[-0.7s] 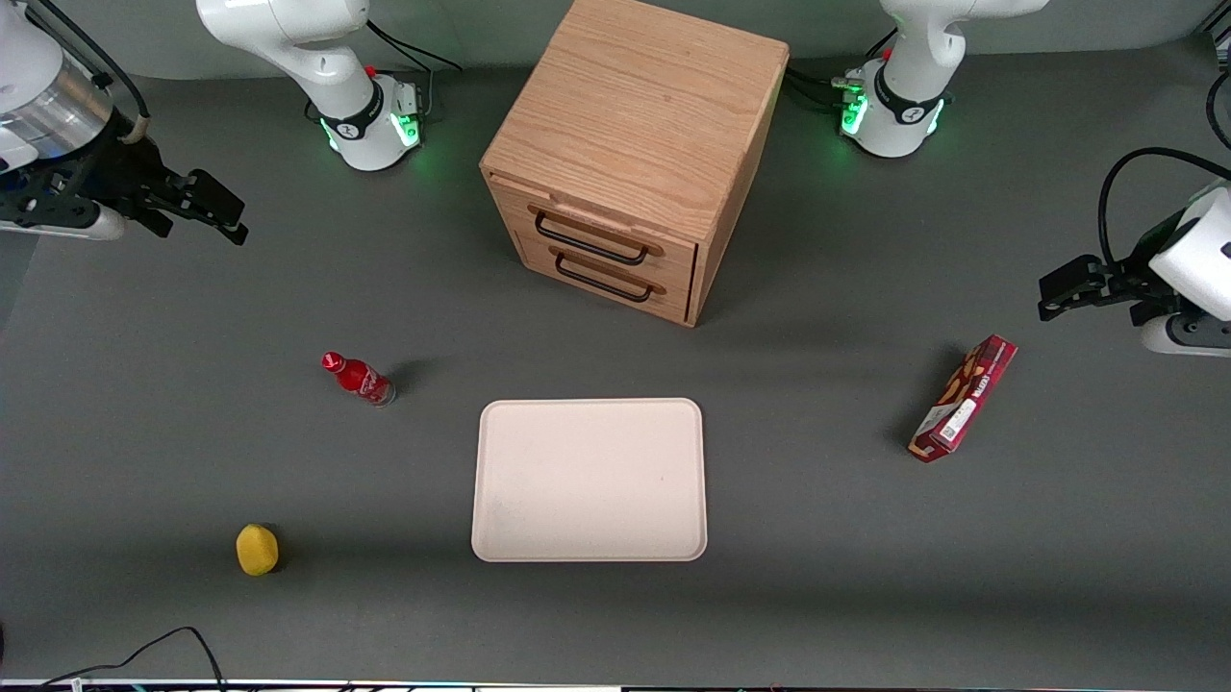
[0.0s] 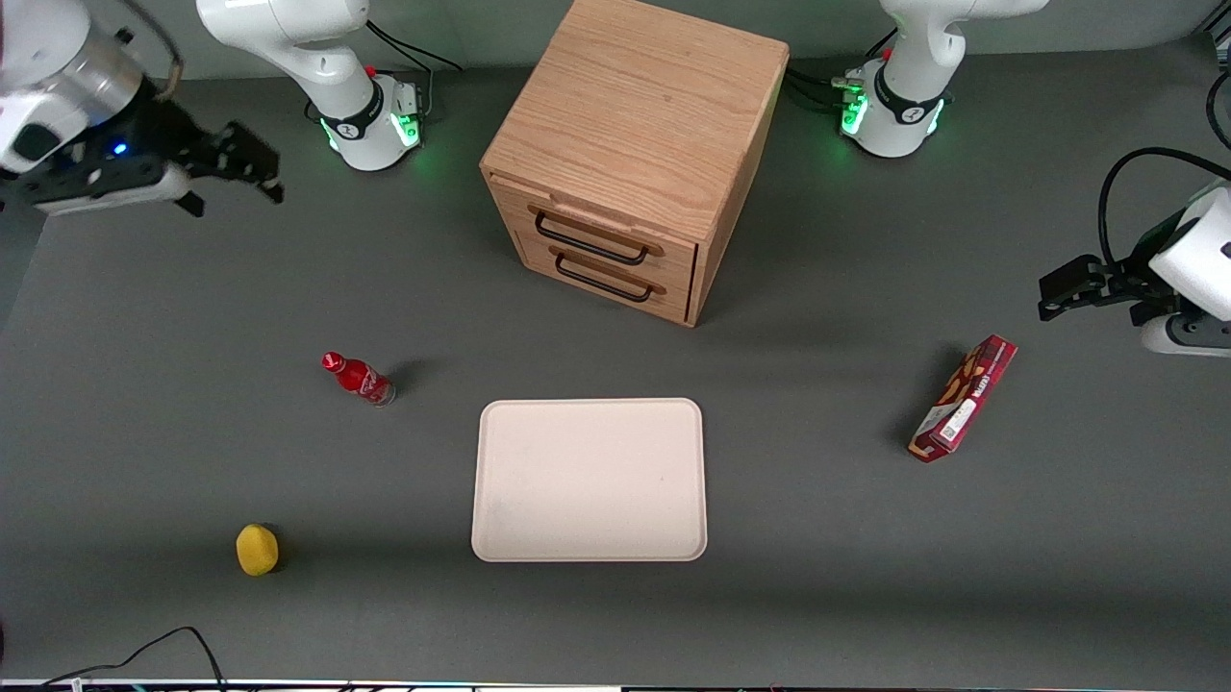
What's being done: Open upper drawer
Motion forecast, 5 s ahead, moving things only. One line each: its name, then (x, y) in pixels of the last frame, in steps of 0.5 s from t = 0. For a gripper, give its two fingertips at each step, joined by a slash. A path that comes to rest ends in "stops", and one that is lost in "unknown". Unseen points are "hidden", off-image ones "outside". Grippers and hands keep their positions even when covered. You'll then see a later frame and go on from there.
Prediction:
wooden upper drawer with black handle: (623, 152) (623, 152) (623, 152) (623, 152) (623, 152) (623, 152) (622, 155) (613, 176) (591, 228) (568, 280) (559, 303)
left gripper: (279, 200)/(275, 167) (382, 203)/(374, 171) (485, 206)/(473, 175) (556, 213)/(542, 184) (579, 226)/(564, 201) (603, 240)/(586, 218) (598, 246)/(586, 231) (582, 270)/(571, 258) (547, 324)/(534, 311) (513, 379)/(497, 364) (475, 385)/(452, 366)

